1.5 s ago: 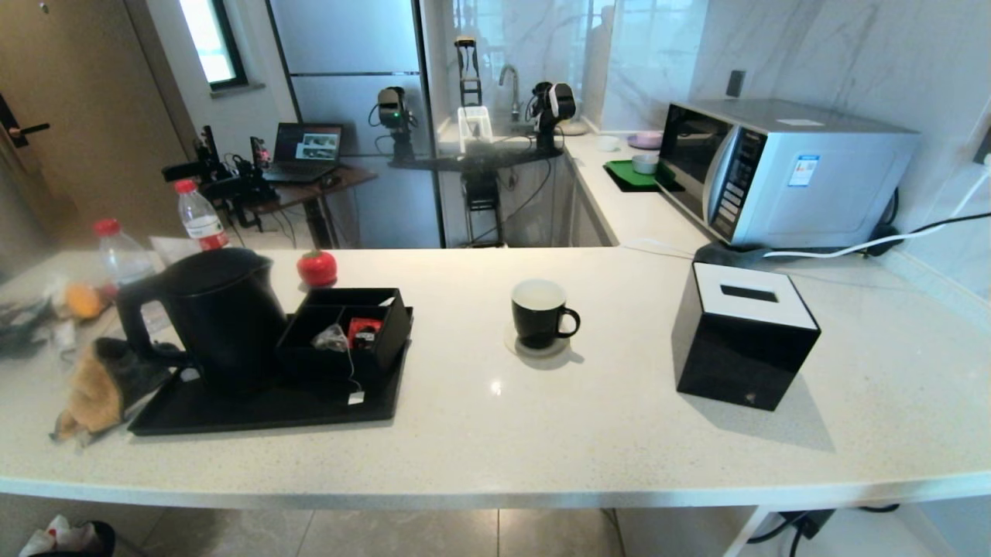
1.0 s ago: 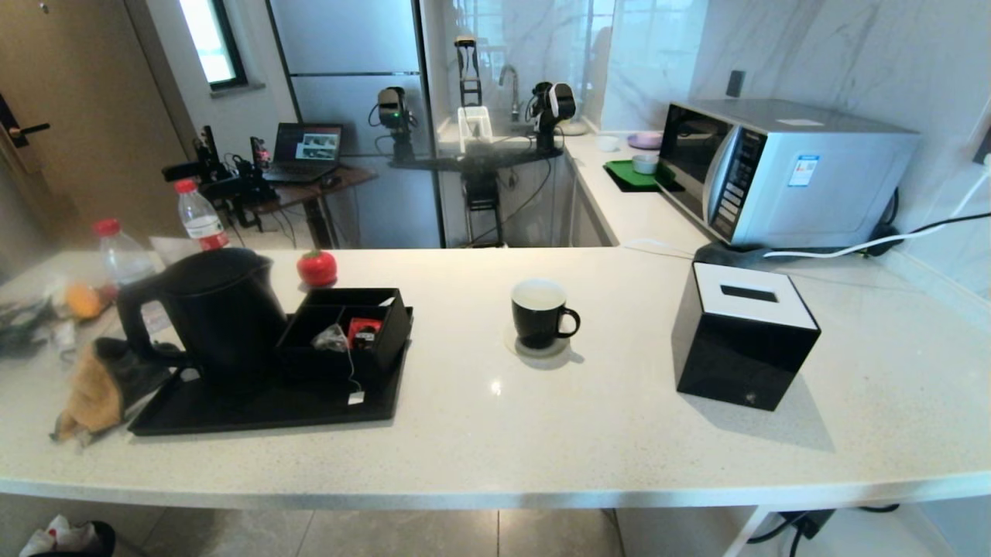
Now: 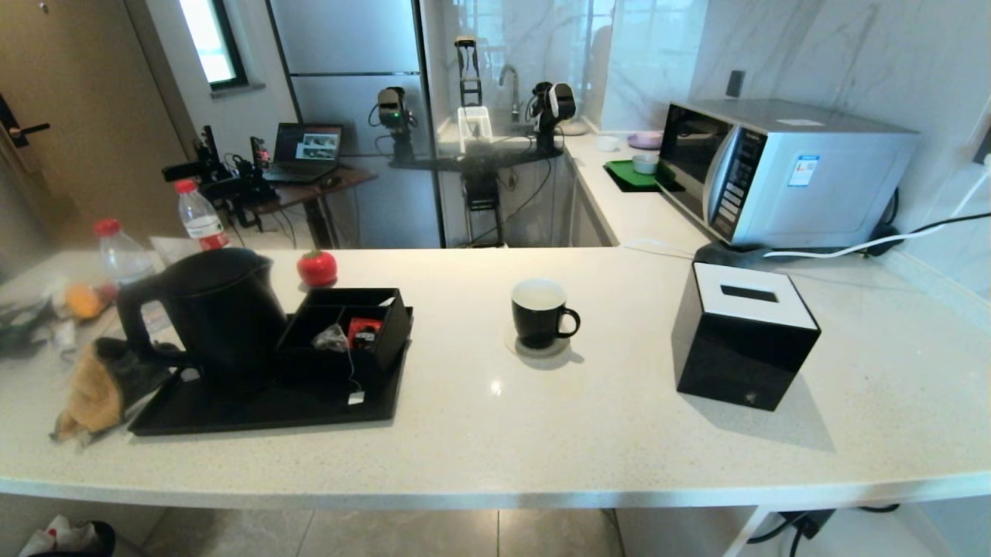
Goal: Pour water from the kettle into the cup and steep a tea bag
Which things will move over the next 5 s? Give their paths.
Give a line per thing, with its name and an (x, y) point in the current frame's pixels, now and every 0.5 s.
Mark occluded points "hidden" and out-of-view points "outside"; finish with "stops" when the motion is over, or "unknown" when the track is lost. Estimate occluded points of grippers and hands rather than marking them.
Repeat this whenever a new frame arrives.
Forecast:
robot's left gripper: outside outside (12, 419) (50, 404) (103, 370) (112, 357) (117, 346) (122, 339) (118, 323) (119, 315) (117, 307)

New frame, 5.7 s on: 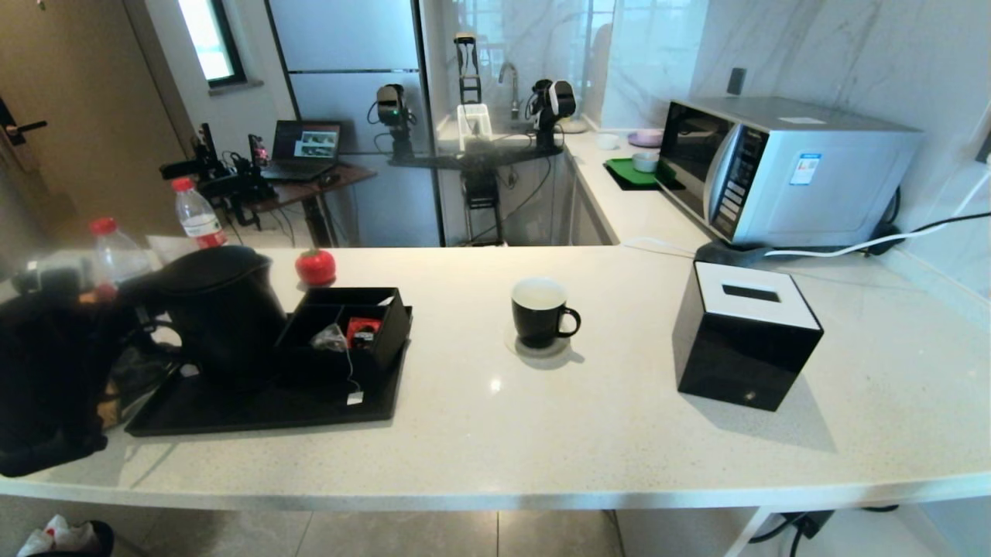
black electric kettle: (211, 314) (211, 312) (205, 310) (204, 307) (205, 304) (186, 303) (171, 300) (177, 295) (191, 290) (207, 284) (251, 274)
robot's left gripper: (117, 298) (123, 296) (124, 298) (135, 297) (131, 289) (107, 279) (85, 275) (69, 264) (71, 260) (100, 246) (140, 222)

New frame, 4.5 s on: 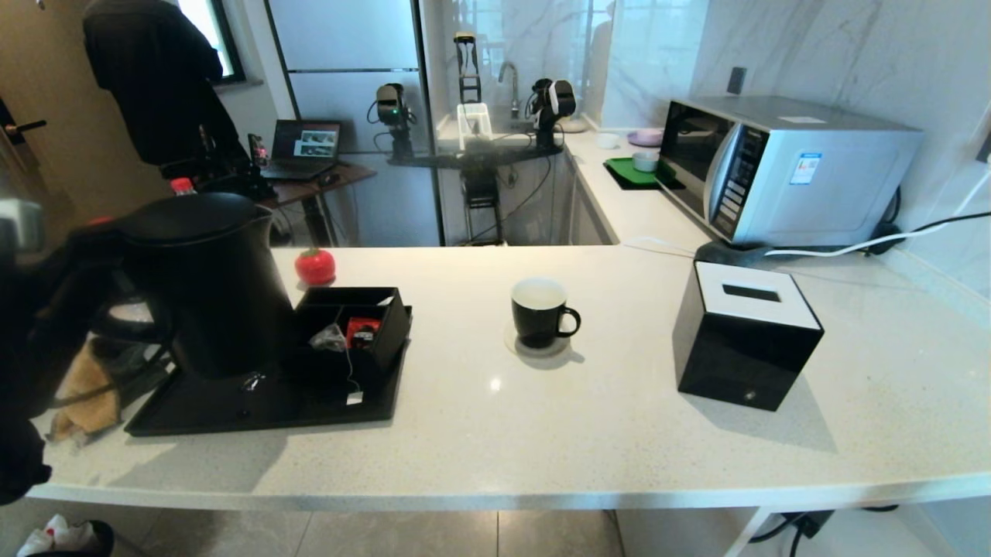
black electric kettle: (204, 285) (248, 275) (291, 265) (333, 259) (373, 256) (411, 259) (437, 271) (441, 285) (440, 290) stops
robot's left gripper: (97, 247) (139, 224) (189, 207) (245, 195) (290, 191) (324, 197) (355, 211) (365, 224) (366, 228) stops

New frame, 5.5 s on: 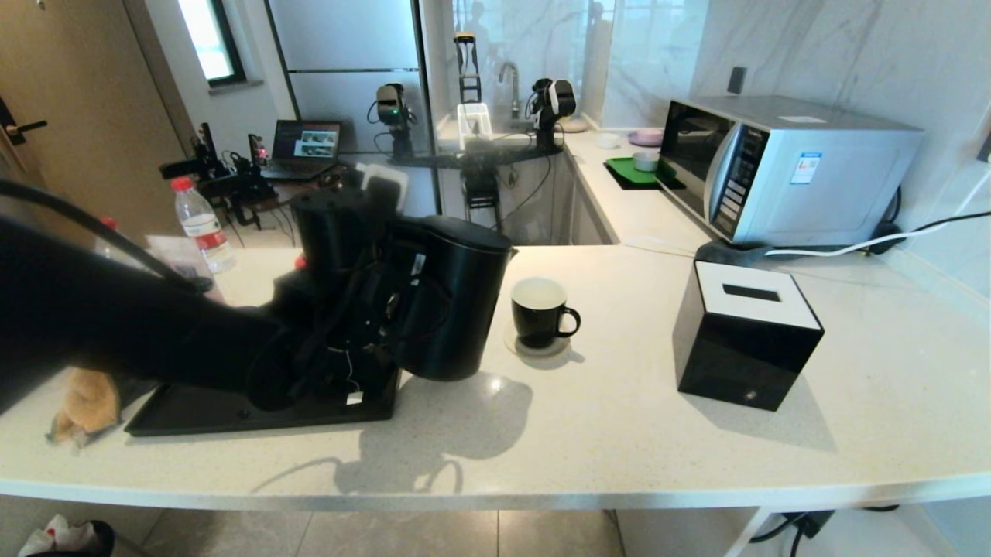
robot's left gripper: (382, 230) (393, 224) (400, 231) (402, 228) (409, 220) (415, 217) (423, 217) stops

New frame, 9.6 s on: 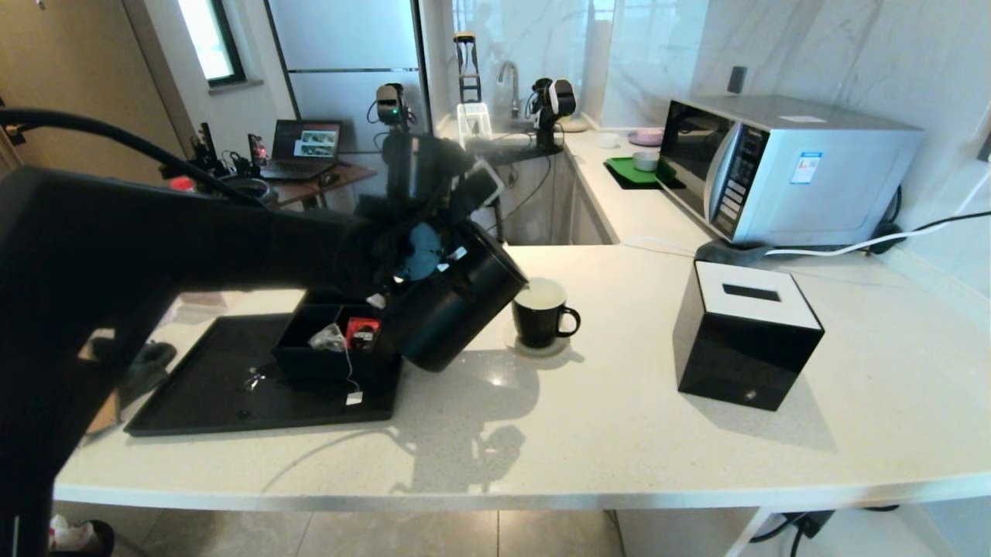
black electric kettle: (443, 289) (442, 288) (442, 289) (444, 289) (448, 291) (452, 292) (450, 290) (448, 287) (434, 277) (388, 266) (274, 255)
robot's left gripper: (429, 212) (428, 211) (430, 212) (432, 213) (435, 214) (436, 215) (427, 211) (413, 213) (388, 208) (323, 186) (171, 181)

